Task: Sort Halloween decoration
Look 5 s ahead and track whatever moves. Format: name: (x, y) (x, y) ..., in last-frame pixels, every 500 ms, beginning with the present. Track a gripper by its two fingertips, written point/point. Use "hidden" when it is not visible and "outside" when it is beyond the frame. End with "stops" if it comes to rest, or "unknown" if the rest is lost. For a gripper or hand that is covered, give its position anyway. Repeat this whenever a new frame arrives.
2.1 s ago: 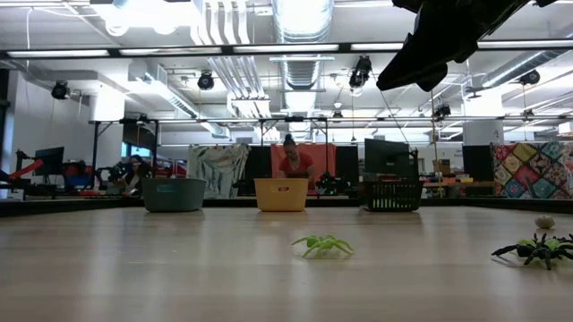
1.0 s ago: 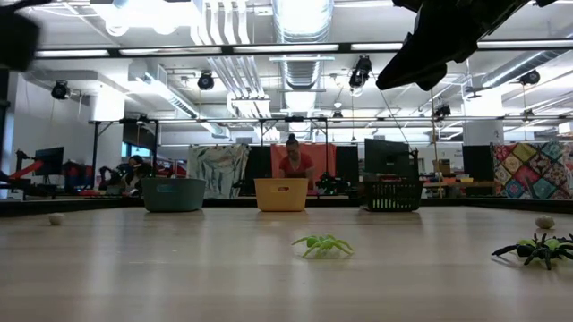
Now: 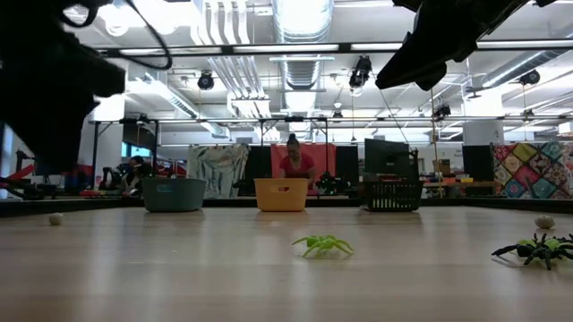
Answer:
robot's left gripper: (57, 167)/(68, 166) (36, 197)/(56, 198) (38, 207)/(58, 209) (45, 215)/(64, 218) (50, 216)/(61, 218) (52, 223)/(62, 225) (56, 222)/(58, 222) (65, 195)/(66, 195) (153, 127)/(154, 127) (178, 157)/(179, 158) (180, 190)/(183, 192)
robot's right gripper: (380, 82)/(378, 86) (380, 82)/(378, 86) (380, 82)/(378, 86) (380, 82)/(378, 86) (380, 82)/(378, 86) (380, 83)/(378, 86) (380, 83)/(378, 86) (380, 82)/(378, 86) (379, 81)/(377, 84) (377, 79)/(376, 83) (364, 73)/(365, 77)

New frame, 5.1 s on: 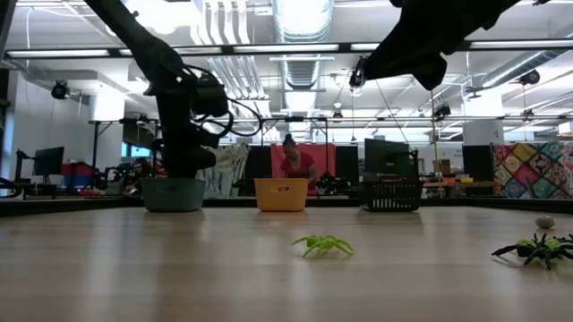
small white toy skull: (544, 222) (544, 222) (544, 222) (544, 222) (544, 222) (544, 222) (545, 222) (536, 219) (493, 202) (408, 171) (321, 120)
robot's left gripper: (183, 190)/(187, 193) (197, 150)/(204, 152) (232, 78)/(237, 73) (244, 37)/(245, 23) (242, 41)/(244, 27) (243, 39)/(244, 25) (243, 39)/(244, 25) (243, 39)/(244, 25) (243, 39)/(244, 25) (243, 38)/(245, 24) (226, 79)/(225, 70)
robot's right gripper: (364, 73)/(365, 77) (367, 55)/(369, 63) (439, 127)/(441, 130) (528, 151)/(519, 152) (556, 180)/(528, 179) (571, 221)/(543, 216) (571, 234)/(552, 230) (560, 232)/(559, 232) (522, 207)/(522, 207) (419, 182)/(419, 182) (316, 139)/(316, 139)

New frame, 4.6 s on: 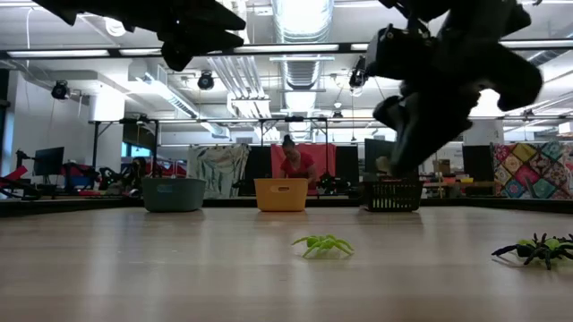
small white toy skull: (385, 165) (305, 109) (275, 68) (249, 56) (218, 80) hidden hidden hidden hidden hidden hidden
robot's left gripper: (242, 40)/(244, 27) (215, 106)/(214, 99) (205, 155)/(211, 156) (227, 130)/(228, 130) (193, 108)/(193, 105) (165, 16)/(163, 11) (160, 13)/(158, 8) (167, 31)/(165, 25) (178, 51)/(176, 46) (156, 89)/(152, 85) outside
robot's right gripper: (400, 178)/(400, 178) (300, 123)/(300, 123) (272, 77)/(272, 77) (253, 59)/(253, 59) (219, 83)/(219, 83) (196, 119)/(196, 119) (194, 100)/(195, 100) (218, 81)/(219, 81) (291, 49)/(291, 49) (336, 55)/(336, 56) (262, 37)/(262, 37)

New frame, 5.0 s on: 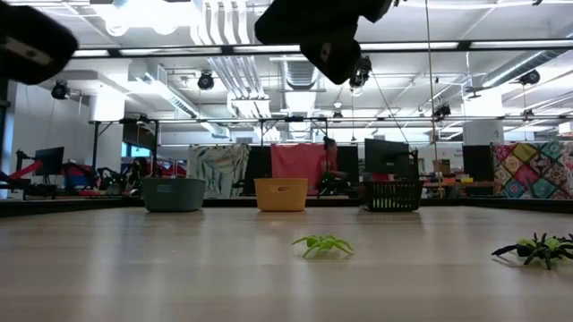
robot's left gripper: outside outside outside outside outside outside outside outside outside outside (15, 17)/(1, 8)
robot's right gripper: (262, 37)/(262, 37) (181, 70)/(182, 70) (50, 117)/(51, 117) (31, 162)/(45, 171) outside/(41, 213) outside/(30, 218) outside/(51, 250) (29, 277)/(90, 254) (28, 277)/(53, 267) (26, 262)/(39, 257) (40, 249)/(41, 249)

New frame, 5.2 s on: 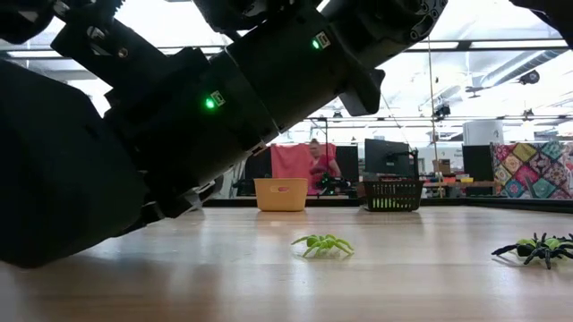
black toy spider: hidden (61, 170) (185, 124) (241, 148) (274, 163) hidden hidden hidden hidden hidden hidden
robot's left gripper: outside outside outside outside outside outside outside outside (182, 49)/(180, 46) (246, 111)/(245, 110) (297, 171)/(296, 175)
robot's right gripper: (40, 247)/(40, 247) (82, 162)/(83, 162) (192, 122)/(192, 122) (257, 122)/(257, 122) (285, 177)/(285, 177) (285, 180)/(287, 181) (299, 142)/(302, 144) (338, 49)/(337, 55) (380, 7)/(379, 20) (441, 139)/(446, 149) (440, 215)/(428, 214)

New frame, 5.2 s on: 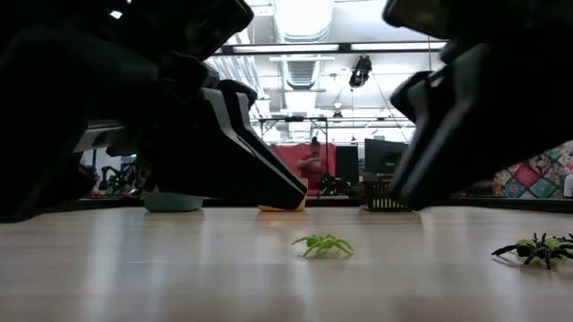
robot's left gripper: (299, 195)/(297, 199) (304, 237)/(303, 243) (299, 250)/(298, 255) (299, 251)/(298, 256) (299, 245)/(298, 250) (287, 237)/(285, 242) (276, 213)/(274, 217) (305, 218)/(304, 222) (305, 239)/(304, 243) stops
robot's right gripper: (412, 207)/(400, 204) (370, 214)/(361, 208) (340, 259)/(333, 246) (329, 254)/(326, 245) (329, 245)/(329, 245) (326, 235)/(326, 235) (323, 173)/(323, 173) (353, 206)/(353, 207) (331, 216)/(346, 228) (320, 218)/(338, 232) (322, 221)/(336, 232)

